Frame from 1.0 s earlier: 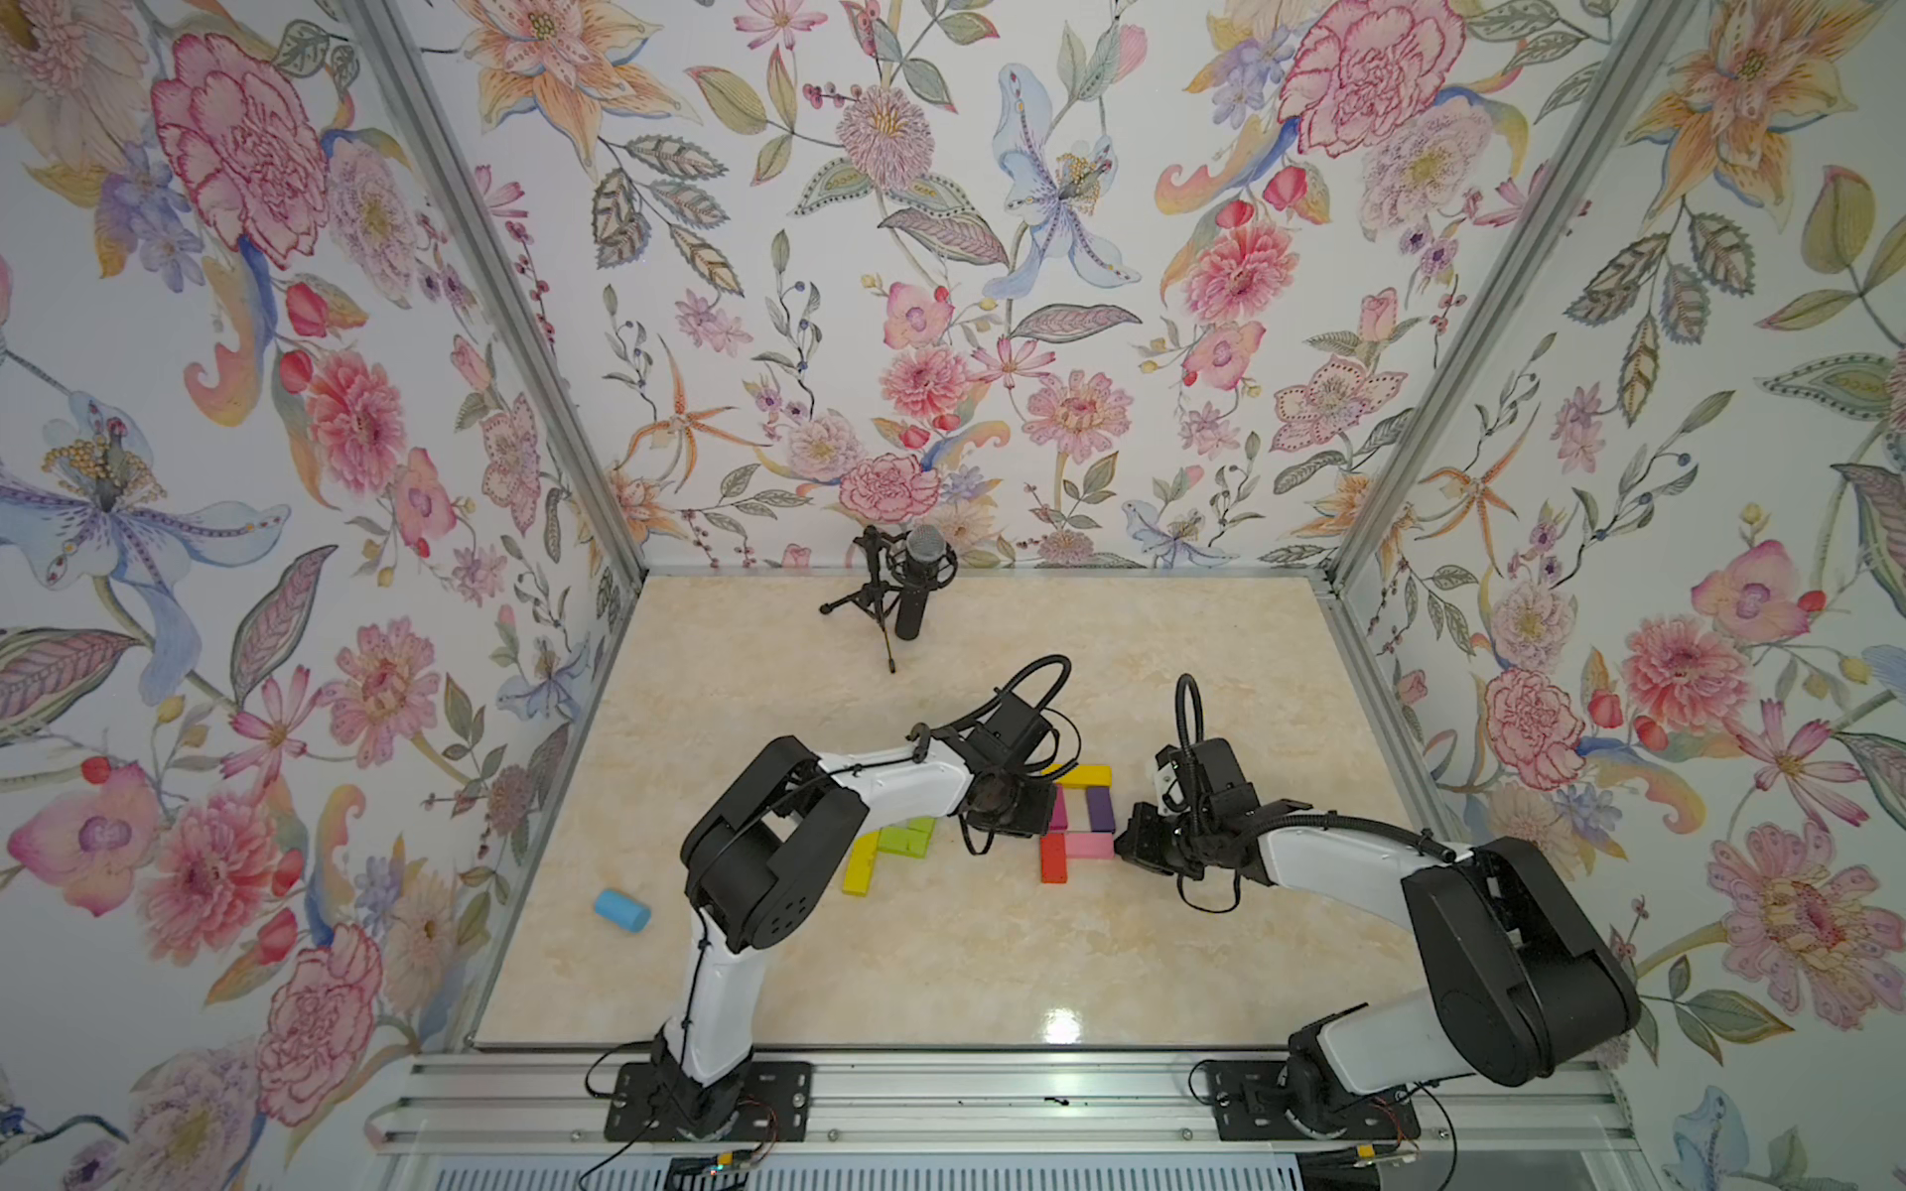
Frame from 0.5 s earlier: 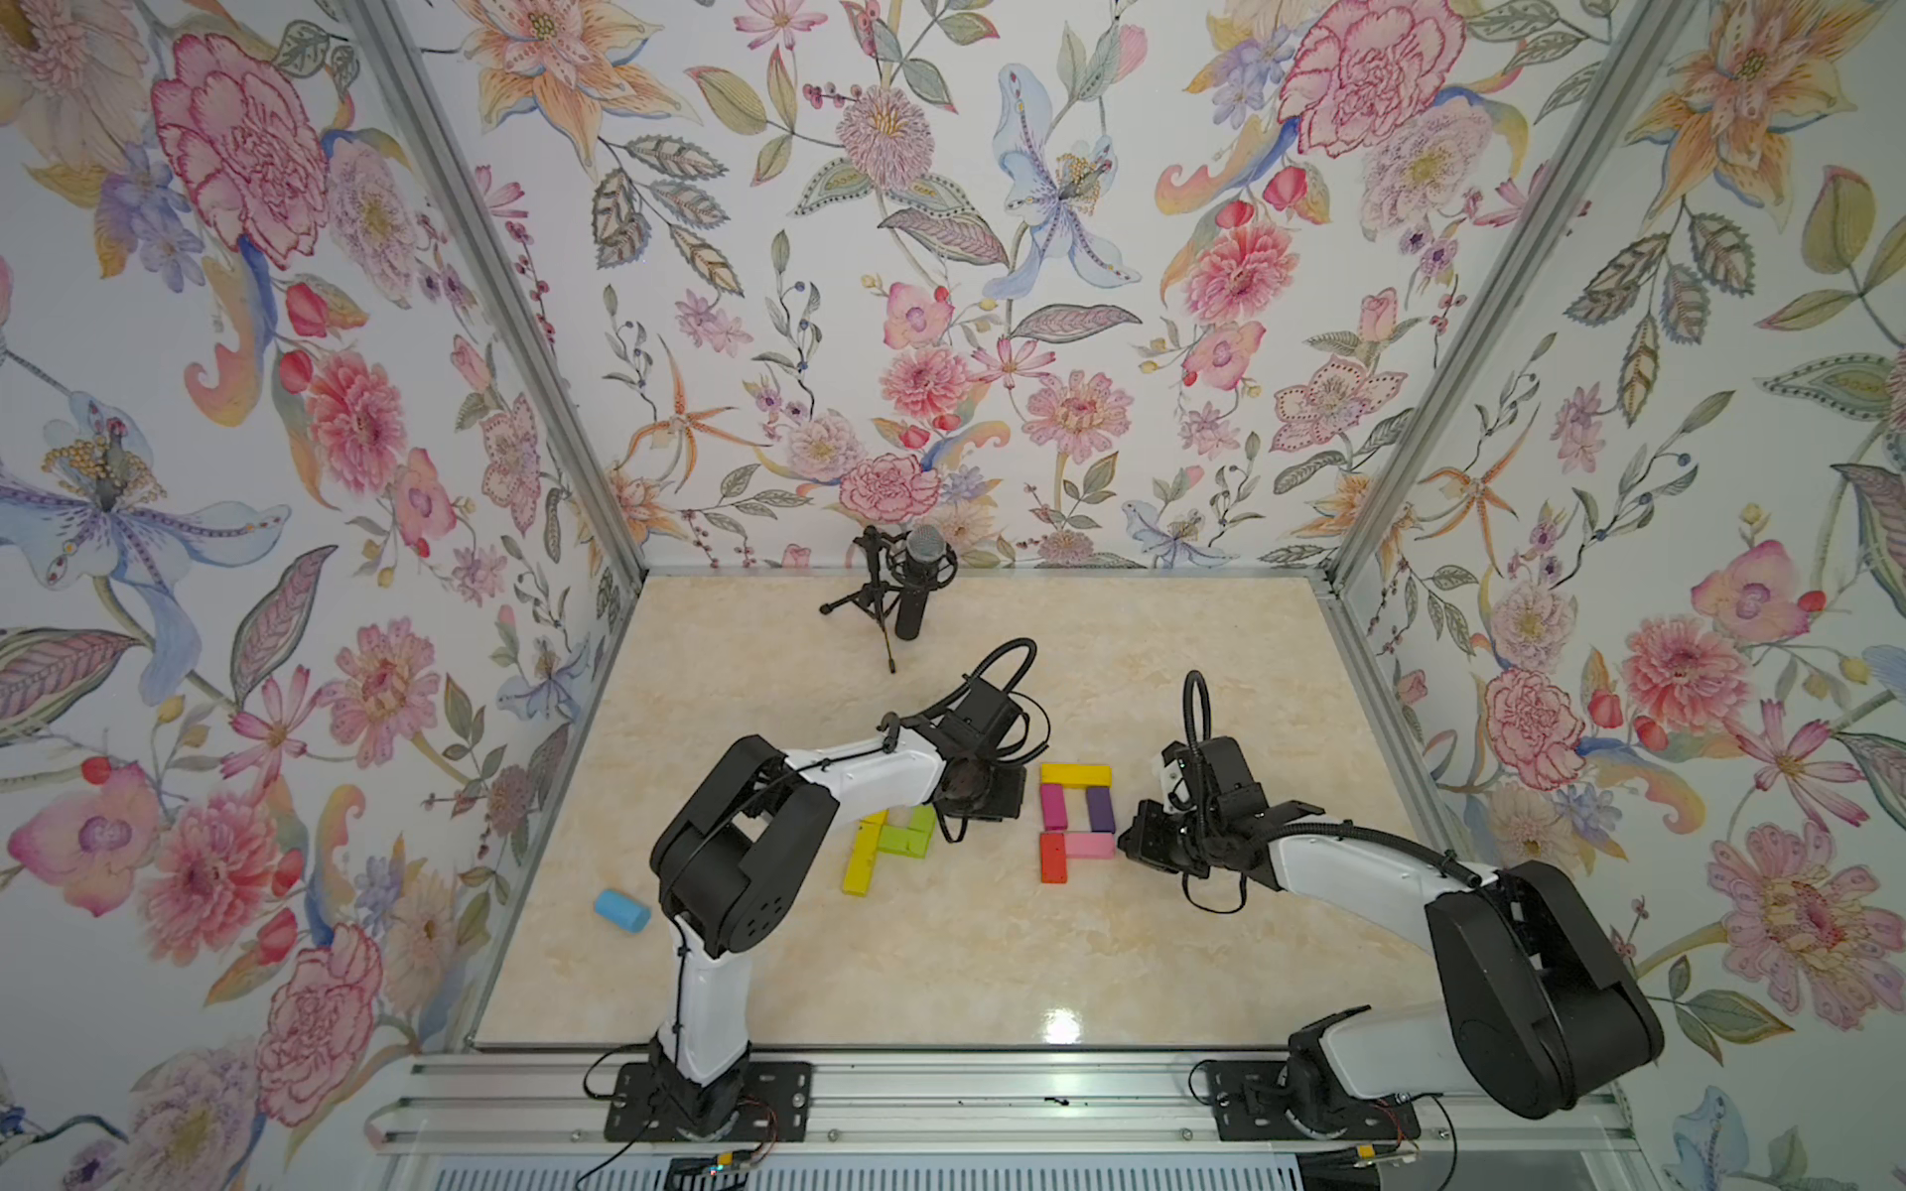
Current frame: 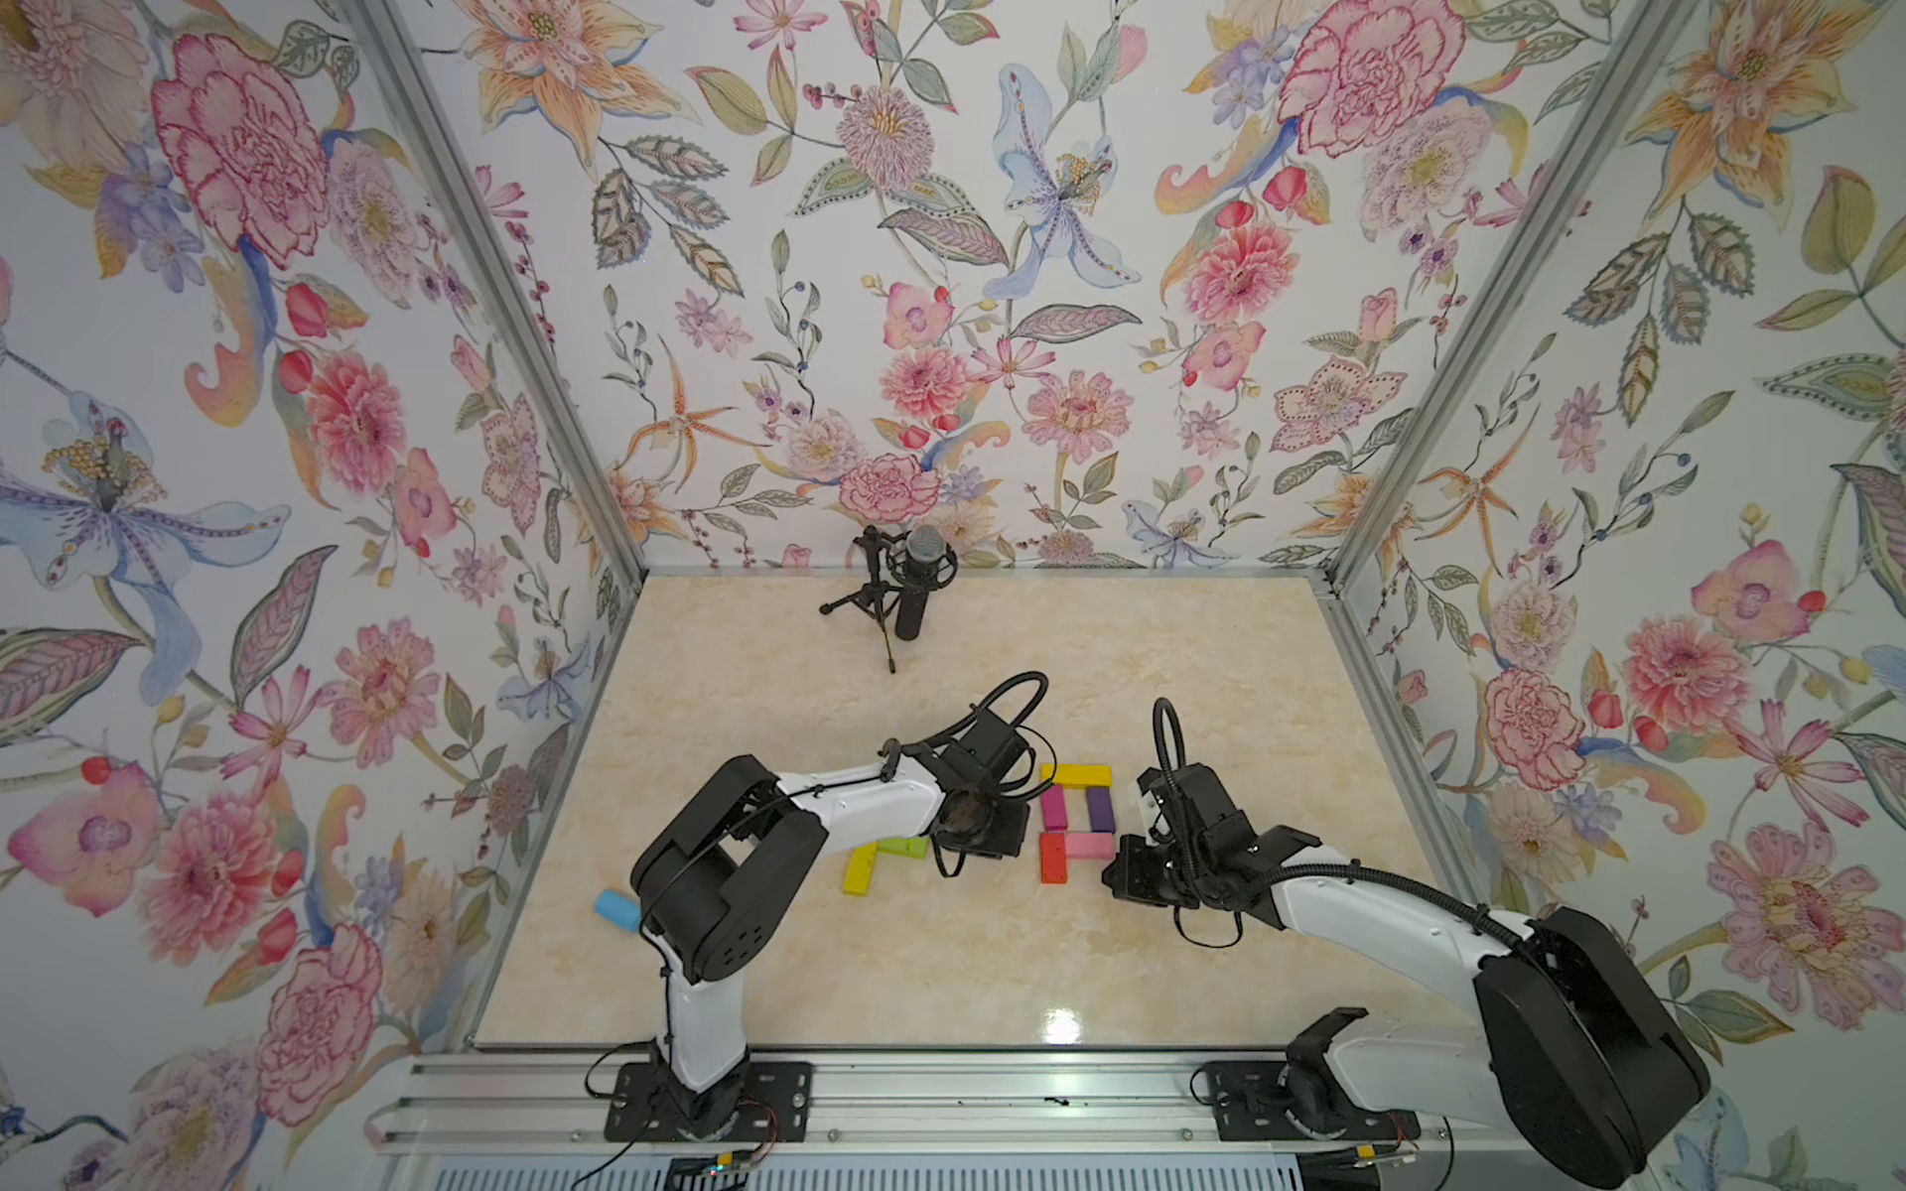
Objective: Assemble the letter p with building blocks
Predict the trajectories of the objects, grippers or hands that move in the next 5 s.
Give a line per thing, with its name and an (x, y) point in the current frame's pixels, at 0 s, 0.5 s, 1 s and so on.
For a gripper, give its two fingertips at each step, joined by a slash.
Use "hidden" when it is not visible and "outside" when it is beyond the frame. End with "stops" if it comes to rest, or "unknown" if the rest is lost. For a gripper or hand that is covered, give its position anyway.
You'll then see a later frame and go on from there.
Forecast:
robot's right gripper: (1105, 878)/(1107, 878) (1090, 886)/(1091, 886) (1085, 883)/(1087, 883) (1083, 880)/(1084, 881) (1080, 881)/(1082, 881) (1077, 879)/(1078, 879) (1077, 878)/(1078, 879) (1144, 837)/(1145, 837) (1143, 857)/(1145, 858) (1131, 853)/(1133, 853) (1118, 846)/(1119, 846)

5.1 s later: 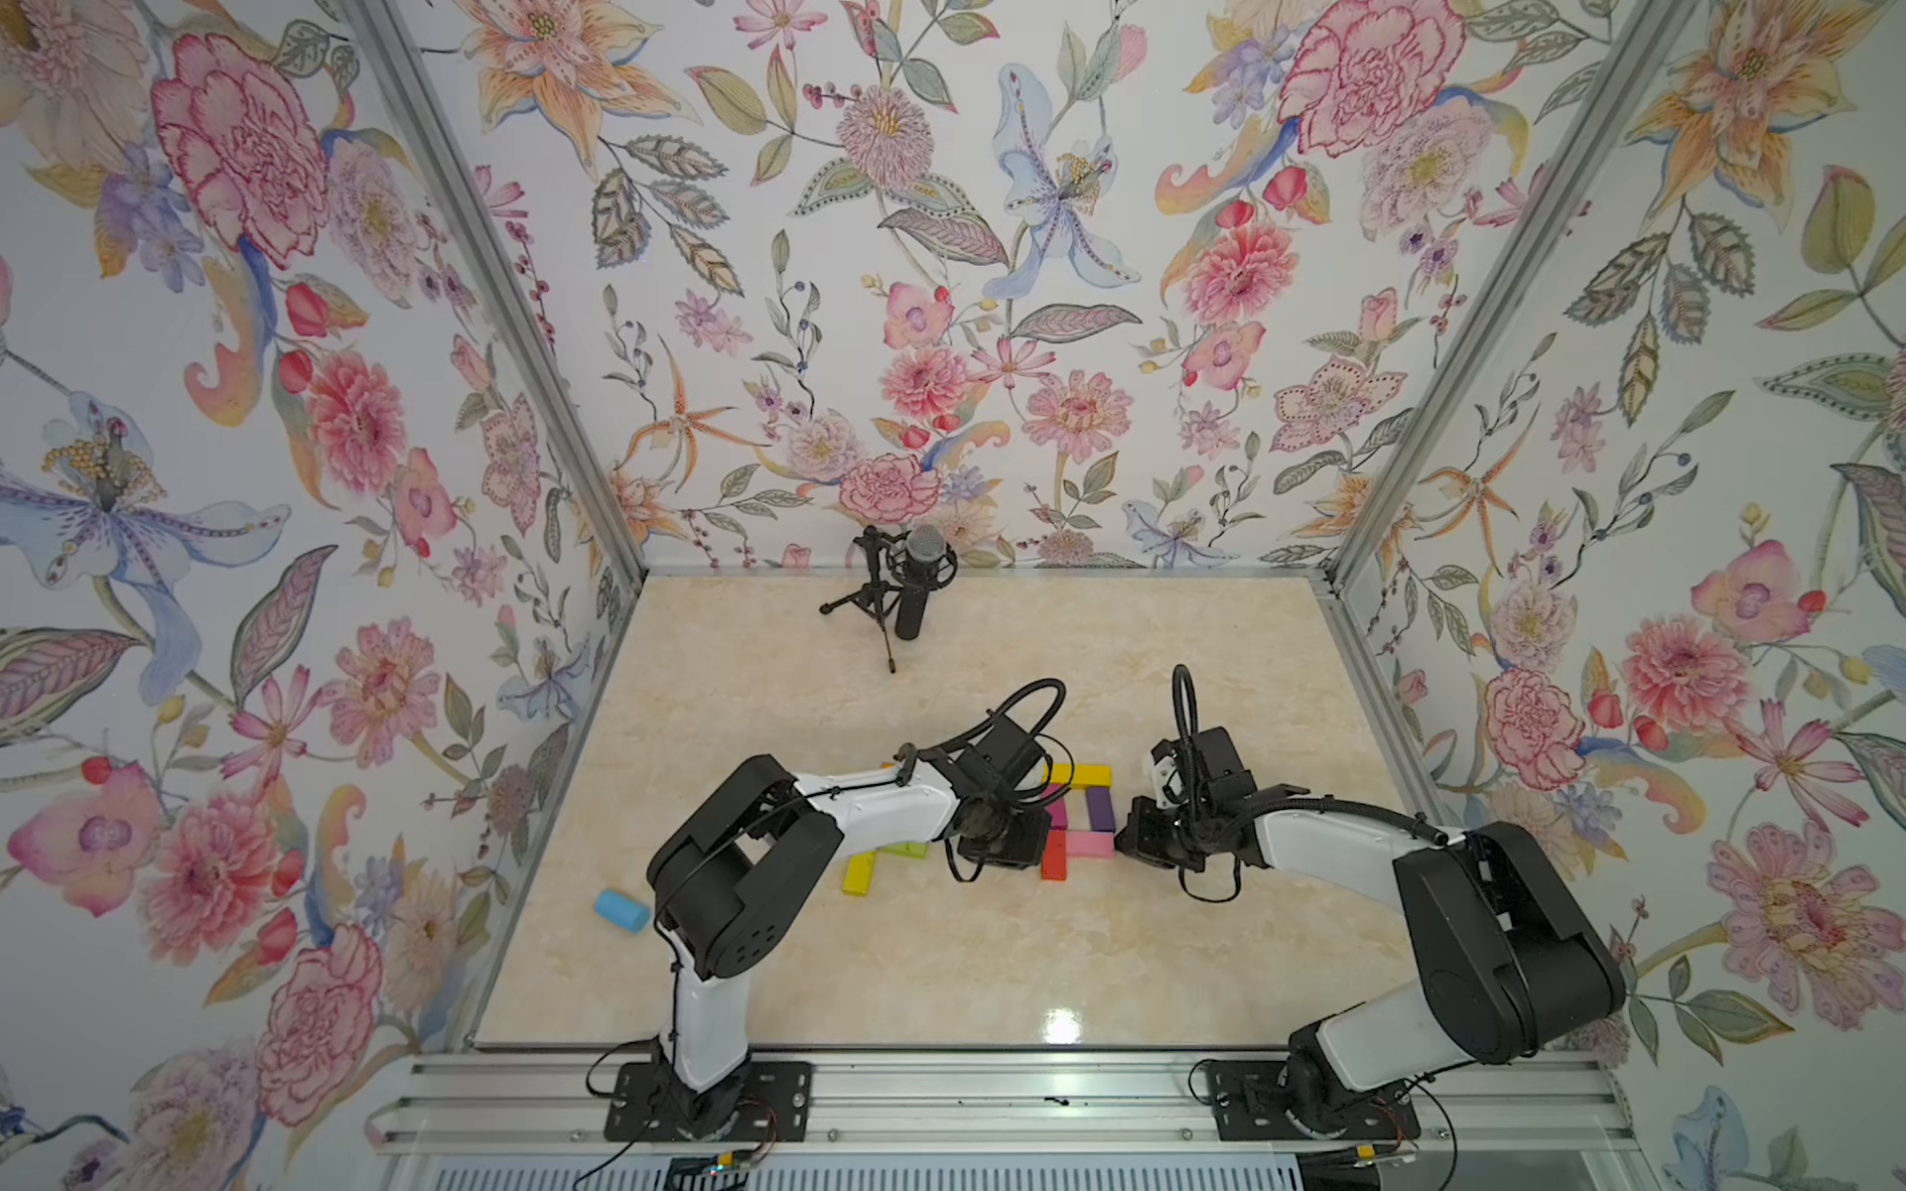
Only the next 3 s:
robot's left gripper: (1038, 860)/(1039, 860) (1026, 856)/(1027, 856) (897, 670)/(979, 675) (664, 676)/(748, 657) (675, 740)/(752, 733) (662, 738)/(740, 726) (659, 738)/(738, 725)
robot's right gripper: (1116, 844)/(1118, 845) (1123, 842)/(1125, 843) (1136, 707)/(1207, 721) (1223, 652)/(1300, 668) (1230, 685)/(1307, 694) (1222, 746)/(1298, 752) (1217, 736)/(1294, 740)

